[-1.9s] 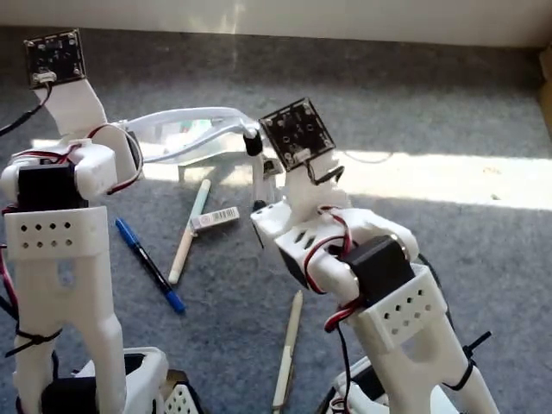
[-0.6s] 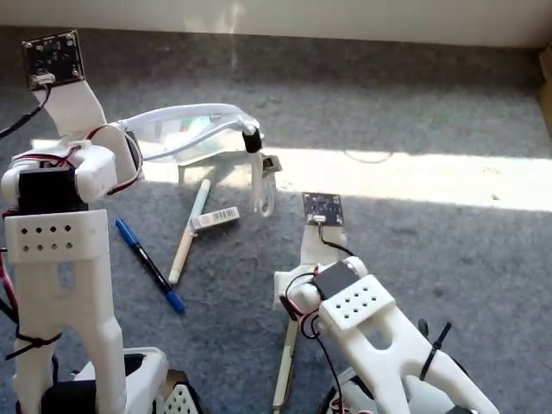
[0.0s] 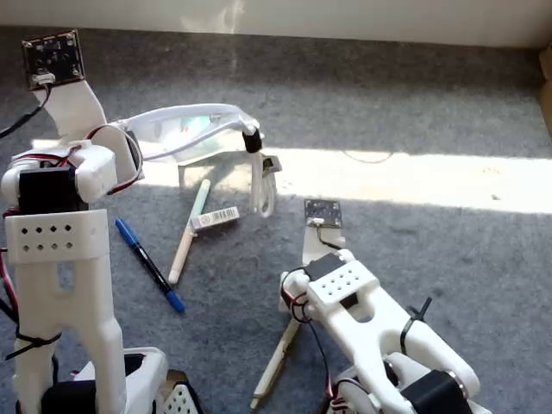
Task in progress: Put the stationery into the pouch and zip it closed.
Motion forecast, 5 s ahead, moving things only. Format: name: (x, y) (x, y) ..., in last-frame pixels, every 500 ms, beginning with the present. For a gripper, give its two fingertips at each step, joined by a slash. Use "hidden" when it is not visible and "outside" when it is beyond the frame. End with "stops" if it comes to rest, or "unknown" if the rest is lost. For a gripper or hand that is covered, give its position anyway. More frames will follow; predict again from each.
beige pen: (281, 352) (288, 347) (285, 318) (283, 289) (279, 244) (267, 166) (246, 139) (223, 126) (200, 114) (185, 143) (186, 153)
right gripper: (293, 307)/(313, 310) (296, 302)/(307, 304) (292, 274)/(304, 277) (289, 247)/(301, 250) (291, 197)/(306, 197) (285, 120)/(303, 120) (260, 99)/(277, 97) (229, 94)/(247, 89) (199, 89)/(216, 80) (176, 130)/(188, 120) (190, 141)/(203, 130)

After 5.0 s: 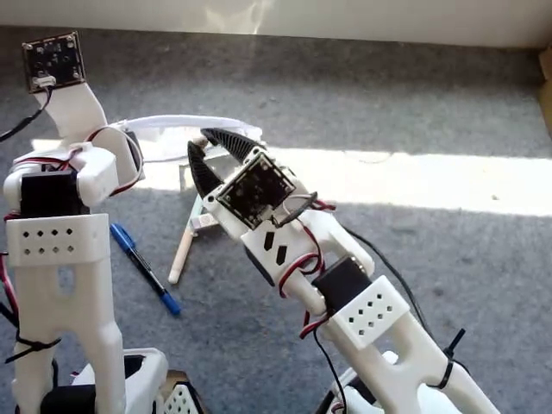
clear zipper pouch: (190, 141) (175, 137) (160, 132) (145, 128) (119, 126) (88, 127) (76, 128) stops
beige pen: (186, 153) (180, 150) (175, 147) (168, 145) (139, 145) (104, 148) (91, 150) stops
left gripper: (133, 163)/(128, 153) (120, 163)/(114, 153) (107, 164)/(101, 154) (94, 164)/(88, 155) (75, 166)/(68, 157) (52, 169)/(45, 160) (42, 170)/(35, 161) stops
right gripper: (190, 141)/(203, 130) (198, 150)/(211, 137) (206, 159)/(220, 144) (215, 178)/(231, 161) (217, 214)/(236, 196) (212, 228)/(231, 210) (211, 233)/(228, 213) (212, 235)/(226, 212) (213, 237)/(225, 211) (212, 237)/(222, 213) (215, 235)/(223, 216)

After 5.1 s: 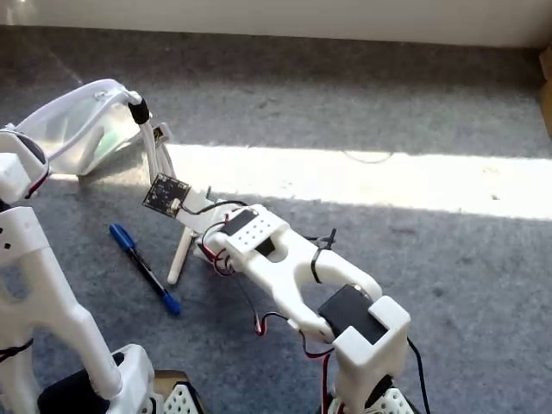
clear zipper pouch: (76, 128) (76, 128) (76, 128) (85, 128) (108, 130) (131, 133) (155, 138) (170, 141) stops
beige pen: (91, 150) (91, 150) (91, 150) (95, 150) (108, 150) (122, 150) (143, 153) (156, 155) stops
eraser with barcode sleeve: hidden hidden hidden hidden hidden hidden hidden (235, 161) (201, 155) (180, 140) (182, 137)
left gripper: (42, 170)/(35, 161) (42, 170)/(35, 161) (42, 170)/(35, 161) (51, 168)/(44, 159) (74, 163)/(67, 154) (95, 160)/(89, 150) (114, 161)/(109, 151) (126, 162)/(121, 151) stops
right gripper: (216, 235)/(223, 217) (222, 237)/(232, 222) (228, 240)/(240, 226) (233, 236)/(246, 224) (234, 223)/(249, 211) (235, 204)/(252, 195) (233, 166)/(255, 162) (217, 151)/(243, 146) (184, 152)/(208, 139) (166, 134)/(187, 123) (169, 130)/(189, 119)

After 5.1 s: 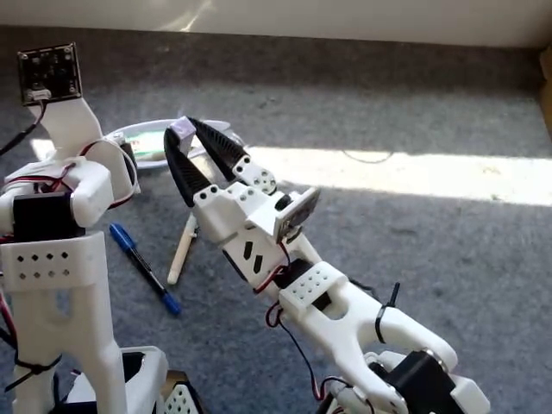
clear zipper pouch: (171, 143) (171, 149) (171, 149) (153, 148) (136, 146) (88, 147) (69, 150) stops
beige pen: (157, 155) (158, 159) (158, 159) (141, 160) (123, 161) hidden hidden hidden hidden hidden hidden
eraser with barcode sleeve: (183, 136) (191, 137) (196, 135) (165, 145) (134, 155) hidden hidden hidden hidden hidden hidden
left gripper: (127, 162)/(122, 152) (128, 163)/(122, 153) (128, 163)/(122, 153) (111, 166)/(105, 156) (94, 168)/(88, 158) (55, 176)/(48, 168) (40, 181)/(33, 173) stops
right gripper: (169, 129)/(190, 118) (179, 129)/(198, 120) (183, 126)/(202, 116) (192, 132)/(211, 121) (201, 138)/(220, 127) (209, 161)/(229, 154) (208, 178)/(233, 177) (190, 199)/(217, 201) (186, 206)/(212, 211) (190, 209)/(211, 215) (198, 212)/(216, 217)

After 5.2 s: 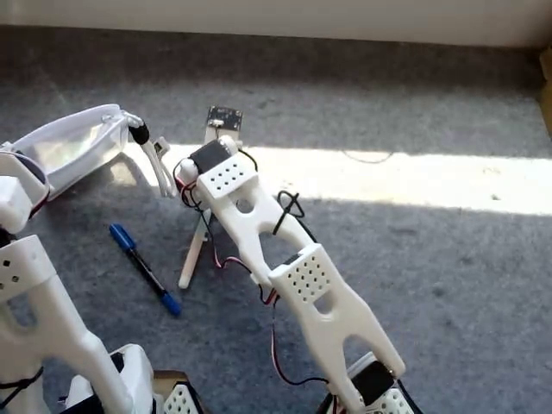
clear zipper pouch: (69, 150) (69, 150) (69, 150) (69, 150) (79, 150) (104, 151) (129, 152) (144, 154) stops
pastel green and peach pen: (199, 237) (235, 246) (242, 226) (243, 213) (247, 204) (253, 191) (258, 179) (262, 179) (263, 189) (254, 166) (236, 100)
left gripper: (40, 181)/(33, 173) (40, 181)/(33, 173) (40, 181)/(33, 173) (40, 181)/(33, 173) (48, 179)/(41, 170) (69, 174)/(62, 165) (90, 169)/(83, 160) (103, 168)/(97, 159) (104, 171)/(97, 163) stops
right gripper: (201, 214)/(217, 218) (227, 218)/(241, 217) (231, 200)/(244, 197) (232, 186)/(246, 184) (236, 175)/(250, 173) (243, 159)/(258, 156) (250, 142)/(265, 140) (253, 140)/(270, 138) (252, 150)/(271, 148) (248, 126)/(271, 124) (237, 57)/(264, 56)

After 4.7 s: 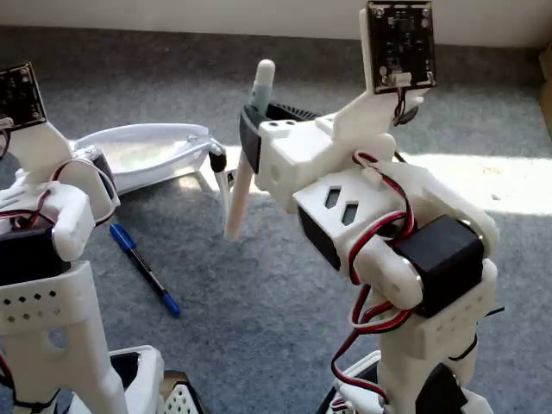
pastel green and peach pen: (249, 150) (231, 81) (225, 69) (227, 66) (229, 65) (227, 56) (203, 63) (183, 82) (165, 103) (162, 115) (162, 125)
right gripper: (246, 110)/(270, 107) (234, 36)/(262, 36) (231, 19)/(260, 21) (237, 15)/(267, 16) (238, 28)/(269, 30) (232, 34)/(263, 36) (205, 39)/(231, 40) (183, 58)/(206, 55) (162, 79)/(185, 74) (158, 93)/(180, 88) (159, 106)/(180, 100)

